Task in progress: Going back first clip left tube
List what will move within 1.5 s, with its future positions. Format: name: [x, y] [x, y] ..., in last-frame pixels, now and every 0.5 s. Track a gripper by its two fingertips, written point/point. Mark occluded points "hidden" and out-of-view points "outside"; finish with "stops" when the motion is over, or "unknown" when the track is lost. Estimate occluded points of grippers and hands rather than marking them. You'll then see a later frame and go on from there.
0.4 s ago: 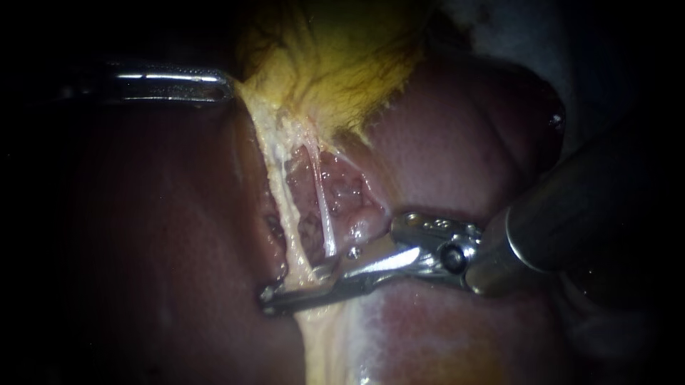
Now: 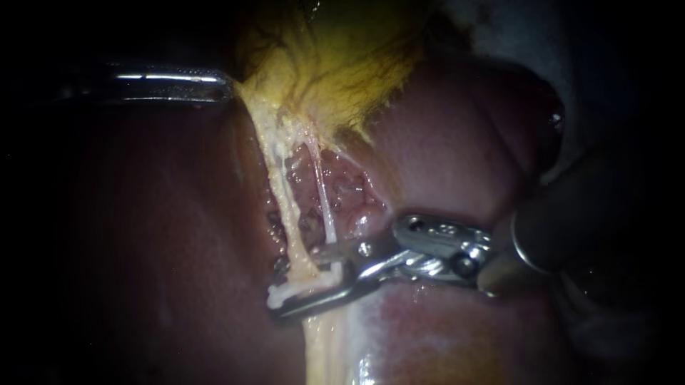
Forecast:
yellow gallbladder: [325, 62] [325, 62] [332, 64] [342, 66]
left gripper: [244, 82]/[242, 94] [243, 82]/[240, 94] [256, 89]/[254, 100] [278, 98]/[276, 110]
right gripper: [277, 265]/[272, 314] [362, 214]/[362, 278] [413, 187]/[415, 260] [422, 188]/[424, 262]

